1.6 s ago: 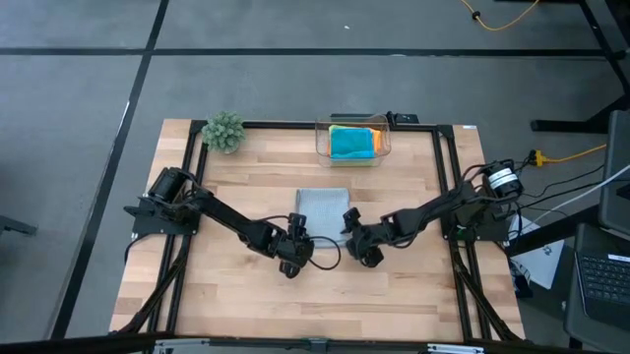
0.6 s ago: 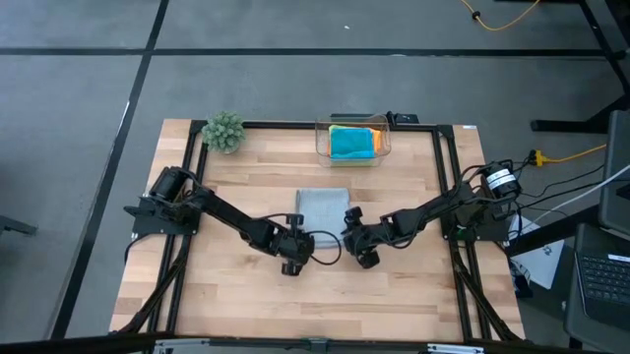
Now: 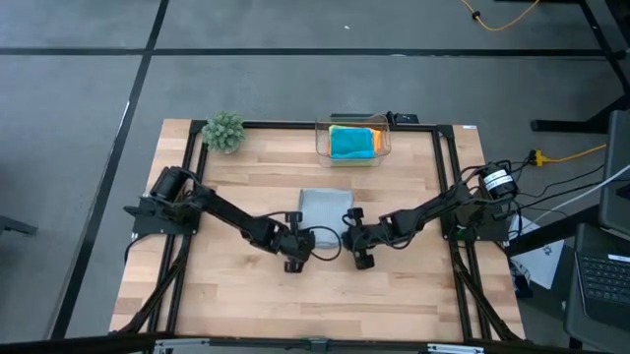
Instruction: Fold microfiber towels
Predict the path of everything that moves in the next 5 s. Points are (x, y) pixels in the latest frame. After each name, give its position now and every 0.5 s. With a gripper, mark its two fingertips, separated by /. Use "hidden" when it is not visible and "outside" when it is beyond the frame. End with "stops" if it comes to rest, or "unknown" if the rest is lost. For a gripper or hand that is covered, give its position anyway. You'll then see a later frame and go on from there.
light blue-grey microfiber towel: (326, 217) (323, 229) (320, 240) (323, 242) (326, 244) (328, 246) stops
robot's left gripper: (304, 242)/(304, 242) (302, 260)/(302, 260) (305, 259)/(305, 259) (303, 269)/(303, 270) (304, 267)/(304, 275) (305, 265)/(305, 275) (308, 252)/(308, 261) (309, 233)/(311, 242) (310, 221)/(313, 229) (310, 215)/(313, 223) (310, 212)/(313, 221)
robot's right gripper: (342, 241)/(341, 240) (339, 258)/(339, 257) (336, 253)/(336, 252) (342, 253)/(342, 252) (348, 259)/(348, 257) (358, 272)/(357, 264) (376, 260)/(375, 251) (389, 240)/(388, 231) (387, 234)/(388, 225) (377, 229)/(378, 221) (373, 222)/(376, 207)

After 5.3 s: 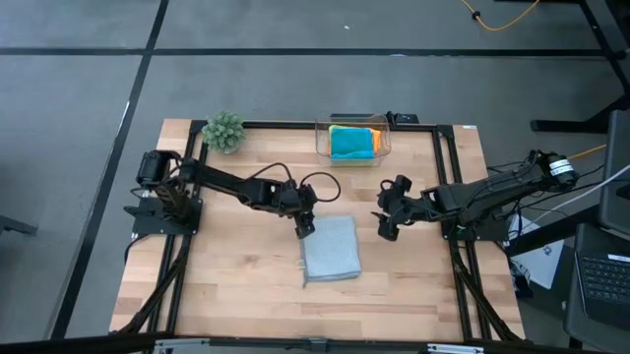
robot's left gripper: (309, 207)/(314, 217) (308, 194)/(314, 204) (308, 193)/(314, 203) (306, 192)/(312, 202) (306, 192)/(312, 202) (305, 193)/(311, 203) (306, 198)/(311, 208) (306, 199)/(311, 209) (306, 199)/(311, 209) (308, 211)/(312, 221) (308, 208)/(312, 218)
robot's right gripper: (372, 213)/(377, 197) (368, 211)/(375, 195) (368, 203)/(376, 188) (366, 207)/(372, 192) (360, 204)/(365, 189) (359, 209)/(364, 195) (356, 216)/(361, 205) (351, 224)/(356, 215) (344, 231)/(347, 221) (347, 227)/(347, 226) (347, 226)/(347, 226)

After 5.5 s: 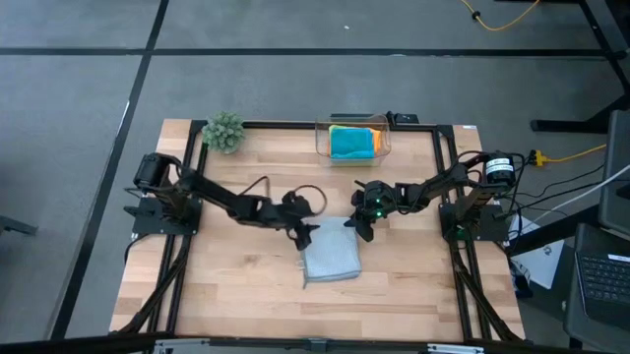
robot's left gripper: (315, 215)/(319, 227) (313, 201)/(320, 211) (310, 208)/(318, 216) (310, 214)/(317, 224) (306, 199)/(313, 210) (314, 200)/(320, 212) (318, 205)/(323, 216) (302, 209)/(308, 216) (302, 218)/(308, 224) (303, 225)/(308, 230) (302, 226)/(308, 232)

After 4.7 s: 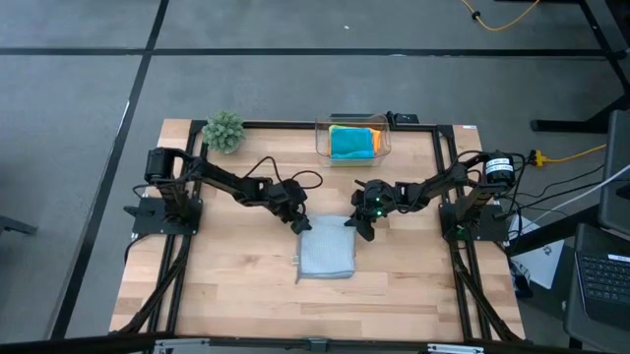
light blue-grey microfiber towel: (327, 247) (327, 247) (327, 247) (326, 245) (325, 242) (323, 243) (321, 247) (320, 255) (316, 266) (310, 274) (309, 287)
robot's left gripper: (302, 226)/(308, 231) (302, 225)/(308, 231) (303, 223)/(308, 228) (306, 221)/(306, 221) (306, 217)/(306, 217) (308, 214)/(308, 214) (318, 220)/(318, 220) (311, 230)/(311, 230) (306, 234)/(306, 234) (301, 251)/(301, 251) (292, 276)/(292, 276)
robot's right gripper: (347, 227)/(347, 226) (347, 227)/(347, 226) (347, 227)/(348, 226) (347, 227)/(347, 226) (345, 225)/(345, 224) (342, 226)/(341, 225) (339, 235)/(339, 234) (337, 251)/(337, 250) (337, 264)/(337, 263) (326, 284)/(326, 283) (327, 297)/(327, 296)

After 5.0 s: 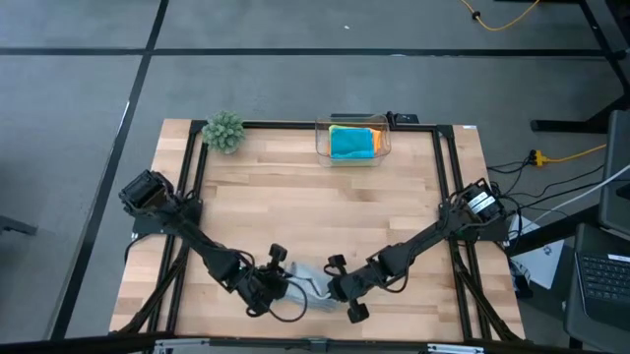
light blue-grey microfiber towel: (309, 287) (311, 292) (310, 294) (309, 295) (310, 296) (313, 294) (316, 292) (317, 281) (327, 253) stops
robot's left gripper: (292, 276)/(292, 276) (290, 296)/(290, 296) (288, 300)/(287, 303) (287, 300)/(284, 310) (292, 292)/(290, 302) (300, 292)/(299, 302) (303, 288)/(302, 298) (306, 279)/(306, 288) (315, 252)/(317, 260) (313, 256)/(313, 265) (299, 248)/(299, 258)
robot's right gripper: (327, 297)/(327, 296) (329, 306)/(329, 304) (334, 311)/(331, 305) (334, 320)/(328, 308) (329, 318)/(325, 304) (328, 300)/(328, 287) (328, 294)/(329, 282) (329, 286)/(330, 274) (336, 281)/(338, 269) (337, 282)/(339, 271) (328, 285)/(329, 268)

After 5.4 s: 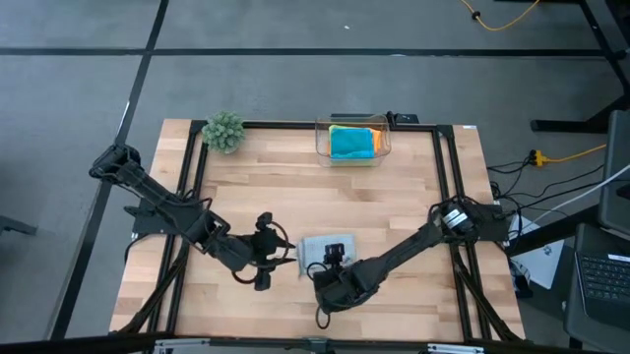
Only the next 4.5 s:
light blue-grey microfiber towel: (327, 255) (327, 253) (327, 252) (326, 250) (324, 248) (321, 243) (332, 228) (342, 181) (351, 138) (348, 138)
robot's left gripper: (296, 248)/(296, 259) (295, 248)/(295, 259) (295, 248)/(295, 259) (295, 248)/(295, 259) (295, 248)/(295, 259) (295, 248)/(295, 259) (293, 248)/(294, 259) (293, 249)/(293, 260) (297, 238)/(297, 249) (298, 230)/(299, 241)
robot's right gripper: (326, 282)/(325, 263) (330, 272)/(329, 254) (329, 260)/(327, 244) (328, 260)/(327, 243) (324, 254)/(324, 244) (321, 246)/(321, 244) (333, 228)/(333, 226) (343, 186)/(343, 184) (351, 138)/(351, 135) (352, 136)/(352, 134)

